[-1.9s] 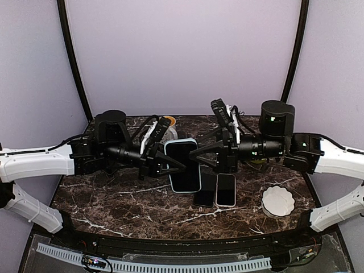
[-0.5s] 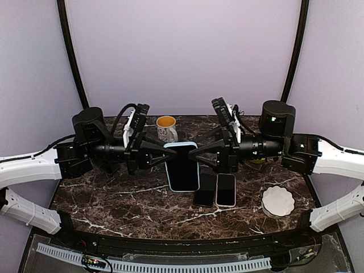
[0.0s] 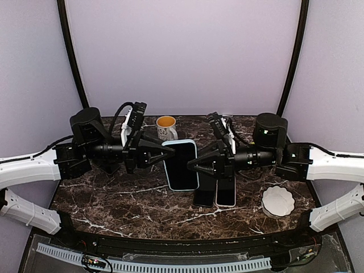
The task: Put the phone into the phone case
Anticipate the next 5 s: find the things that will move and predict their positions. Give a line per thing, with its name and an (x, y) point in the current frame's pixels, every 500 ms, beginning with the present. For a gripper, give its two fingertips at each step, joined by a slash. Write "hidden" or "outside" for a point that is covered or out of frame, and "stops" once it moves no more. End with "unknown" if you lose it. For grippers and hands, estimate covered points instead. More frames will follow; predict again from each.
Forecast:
phone in light blue case: (181, 165) (182, 160) (185, 150) (180, 143) (179, 139) (179, 138) (180, 142) (182, 150) (180, 176) (180, 189) (181, 191)
robot's left gripper: (174, 149)/(174, 152) (176, 142)/(174, 158) (179, 160)/(179, 162) (176, 153)/(175, 156) (175, 149)/(175, 152) (175, 149)/(175, 152) (175, 153)/(175, 155) (158, 125)/(172, 133) (139, 146)/(159, 147) (138, 149)/(158, 150) (138, 149)/(157, 151)
robot's right gripper: (188, 165)/(188, 160) (191, 159)/(191, 158) (193, 149)/(193, 147) (195, 165)/(194, 155) (189, 168)/(189, 161) (188, 165)/(189, 153) (187, 143)/(188, 142) (187, 149)/(188, 149) (182, 185)/(183, 185) (182, 186)/(189, 189) (184, 183)/(195, 185)

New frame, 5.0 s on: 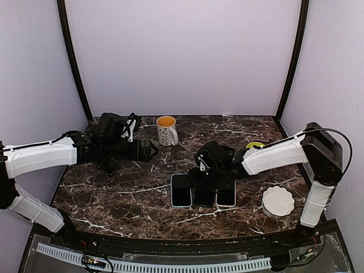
phone in light blue case: (181, 191) (181, 191) (181, 191) (181, 191) (181, 191) (187, 193) (196, 197) (206, 201) stops
phone in black case: (205, 190) (205, 190) (205, 190) (205, 190) (205, 190) (208, 191) (216, 193) (225, 195) stops
phone in pale pink case: (226, 190) (226, 190) (226, 190) (226, 190) (226, 190) (228, 190) (235, 190) (243, 189) stops
black phone case with camera cutout: (224, 159) (224, 159) (223, 159) (223, 160) (223, 155) (226, 149) (225, 148) (223, 149) (201, 170) (184, 200) (181, 209)
robot's left gripper: (138, 149)/(157, 151) (125, 155)/(145, 154) (114, 163)/(135, 161) (124, 175)/(141, 177) (148, 185)/(159, 191) (170, 188)/(175, 192) (179, 188)/(184, 190) (188, 197)/(193, 200) (156, 160)/(168, 164) (111, 153)/(133, 154) (89, 164)/(110, 156)
robot's right gripper: (183, 185)/(194, 187) (208, 139)/(228, 138) (232, 153)/(241, 152) (231, 156)/(231, 156) (229, 149)/(229, 149) (233, 142)/(233, 142) (235, 140)/(235, 140) (230, 141)/(230, 141) (212, 155)/(212, 155) (187, 197)/(187, 197) (181, 197)/(191, 194)

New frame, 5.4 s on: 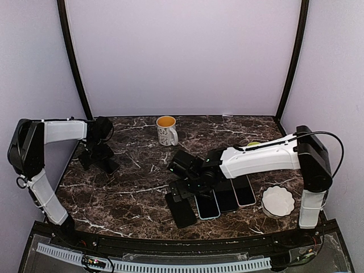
dark phone with purple edges: (106, 164) (106, 164) (107, 166) (119, 174) (144, 186) (145, 187) (145, 187) (145, 187) (148, 184) (157, 178) (163, 174)
robot's left gripper: (88, 168)/(106, 158) (96, 170)/(112, 158) (98, 171)/(111, 161) (111, 179)/(125, 171) (136, 191)/(155, 185) (124, 167)/(148, 160) (99, 152)/(121, 147) (103, 157)/(124, 152) stops
robot's right gripper: (174, 194)/(197, 187) (175, 194)/(198, 186) (176, 194)/(199, 185) (177, 192)/(200, 182) (181, 184)/(204, 176) (163, 165)/(186, 159) (144, 167)/(166, 162) (136, 189)/(157, 181) (140, 190)/(155, 183) (155, 180)/(172, 171) (157, 178)/(171, 171)

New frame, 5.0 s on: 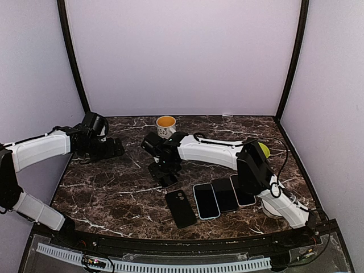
dark phone with purple edges: (163, 174) (166, 166) (173, 180) (180, 202) (181, 205) (181, 207) (181, 200) (180, 173) (179, 141) (180, 123) (182, 129)
robot's left gripper: (104, 157)/(124, 151) (104, 156)/(124, 151) (109, 160)/(129, 154) (123, 163)/(142, 159) (128, 161)/(146, 158) (128, 160)/(146, 157) (127, 160)/(145, 157) (139, 151)/(150, 152) (138, 136)/(142, 145) (140, 119)/(141, 130) (155, 120)/(155, 117)
robot's right gripper: (157, 178)/(171, 171) (158, 174)/(173, 168) (158, 169)/(176, 163) (171, 203)/(188, 197) (169, 210)/(187, 203) (170, 208)/(188, 201) (170, 208)/(187, 201) (175, 186)/(191, 171) (175, 134)/(184, 123) (178, 132)/(183, 118) (182, 138)/(191, 114)

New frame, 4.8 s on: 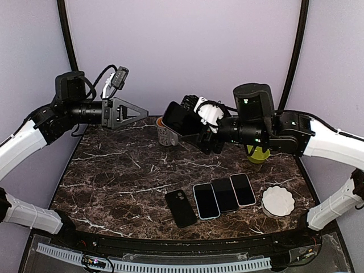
dark phone with purple edges: (185, 126) (176, 135) (174, 135) (159, 96) (167, 86) (172, 89) (178, 91) (179, 114) (178, 130) (174, 119) (169, 109)
robot's left gripper: (148, 114)/(146, 114) (164, 122)/(165, 121) (167, 126)/(167, 126) (147, 102)/(147, 102) (151, 92)/(151, 92) (158, 96)/(158, 96) (161, 103)/(162, 108) (163, 129)/(165, 149) (172, 145)/(172, 147) (171, 129)/(173, 131) (168, 123)/(170, 124)
robot's right gripper: (183, 137)/(193, 115) (177, 144)/(184, 119) (174, 142)/(181, 117) (184, 116)/(206, 101) (170, 100)/(175, 96) (174, 94)/(176, 92) (179, 97)/(180, 95) (182, 117)/(182, 114) (180, 136)/(180, 134) (163, 132)/(182, 115) (151, 101)/(180, 100)

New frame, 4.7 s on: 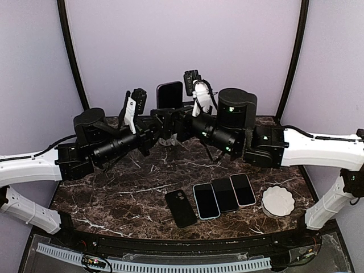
dark phone with purple edges: (169, 108) (169, 110) (170, 110) (175, 115) (179, 132) (181, 169) (180, 199) (180, 207) stops
robot's left gripper: (168, 121)/(170, 123) (167, 122)/(169, 123) (167, 121)/(169, 123) (173, 126)/(174, 127) (165, 125)/(181, 139) (130, 154)/(150, 159) (124, 155)/(144, 158) (124, 153)/(144, 156) (124, 153)/(144, 156) (127, 154)/(145, 158) (153, 177)/(163, 182)
robot's right gripper: (152, 112)/(178, 105) (152, 102)/(179, 102) (157, 113)/(180, 109) (160, 110)/(184, 105) (166, 117)/(186, 112) (164, 179)/(182, 172) (166, 200)/(183, 194) (168, 203)/(185, 197) stops

